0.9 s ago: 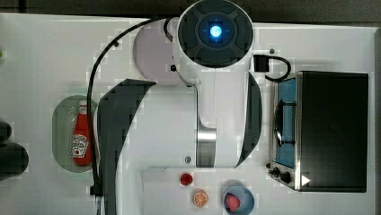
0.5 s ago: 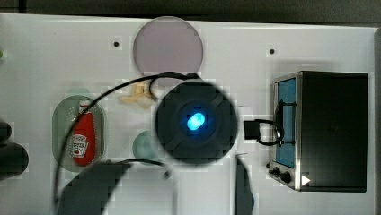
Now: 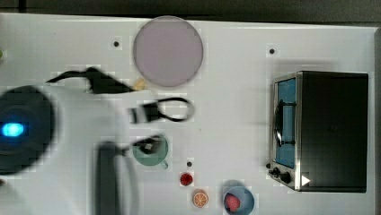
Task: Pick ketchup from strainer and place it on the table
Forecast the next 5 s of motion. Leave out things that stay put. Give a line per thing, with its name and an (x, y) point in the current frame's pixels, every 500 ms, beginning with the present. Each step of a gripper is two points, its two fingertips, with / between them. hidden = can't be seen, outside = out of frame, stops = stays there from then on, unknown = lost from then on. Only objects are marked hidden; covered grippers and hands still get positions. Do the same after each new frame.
red ketchup bottle: hidden (84, 135) (84, 135) (84, 135) (85, 135) (85, 133) (80, 133) (63, 134) (86, 103) (120, 64) hidden
gripper: (145, 137)/(109, 117) (87, 150)/(53, 145) (56, 147)/(22, 147) (83, 153)/(55, 151) (95, 154)/(70, 152) (91, 148)/(71, 145) (85, 149)/(67, 147) (64, 155)/(45, 150) (47, 131)/(24, 125) (111, 90)/(90, 79) (196, 78)/(176, 67)

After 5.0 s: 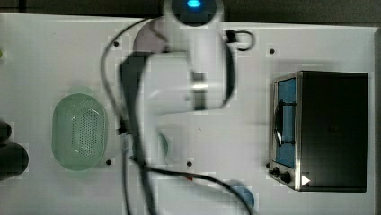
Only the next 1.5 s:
gripper: (201, 79)/(182, 68) (229, 101)/(211, 90) (212, 113)/(195, 105) (205, 122)/(186, 113)

